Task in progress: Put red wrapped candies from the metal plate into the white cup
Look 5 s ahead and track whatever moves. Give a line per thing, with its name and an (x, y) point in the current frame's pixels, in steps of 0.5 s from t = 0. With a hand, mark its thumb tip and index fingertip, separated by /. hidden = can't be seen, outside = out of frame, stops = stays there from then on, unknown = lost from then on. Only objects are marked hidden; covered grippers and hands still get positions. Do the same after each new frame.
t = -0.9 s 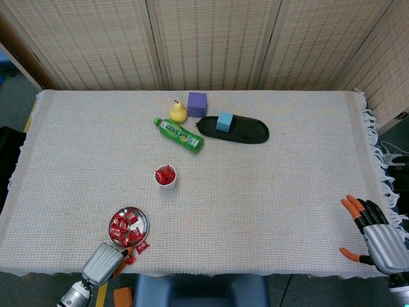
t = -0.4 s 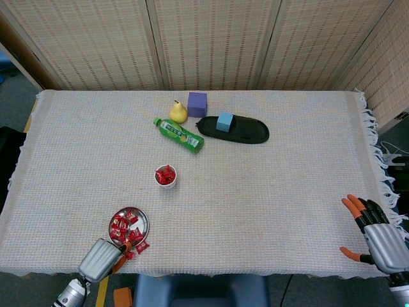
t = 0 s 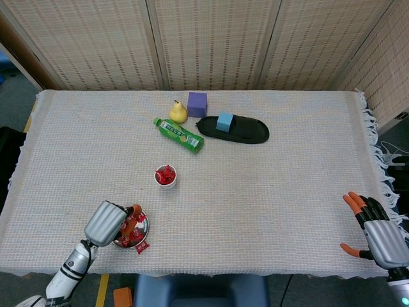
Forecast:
red wrapped candy: (127, 223) (158, 175) (160, 176) (163, 177) stops
red wrapped candy: (142, 247) (142, 247) (142, 247) (142, 247) (142, 247) (142, 247) (142, 247) (142, 247) (141, 247) (139, 244) (143, 219)
left robot hand: (131, 226)/(138, 207) (158, 180)/(163, 166) (159, 179)/(164, 166) (161, 180)/(170, 164) (161, 188)/(172, 170) (140, 227)/(150, 209) (130, 254)/(142, 237) (135, 255)/(147, 240) (138, 253)/(146, 241) (139, 249)/(144, 237) (145, 224)/(149, 210)

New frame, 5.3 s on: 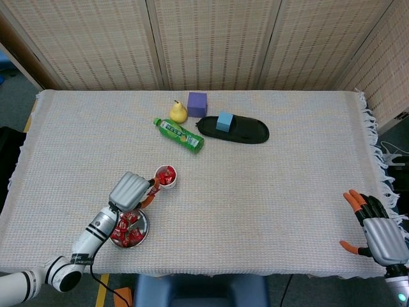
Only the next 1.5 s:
red wrapped candy: (153, 190) (160, 176) (163, 176) (164, 177)
left robot hand: (153, 195)/(158, 180) (161, 180)/(166, 166) (162, 183)/(171, 166) (120, 207)/(125, 179)

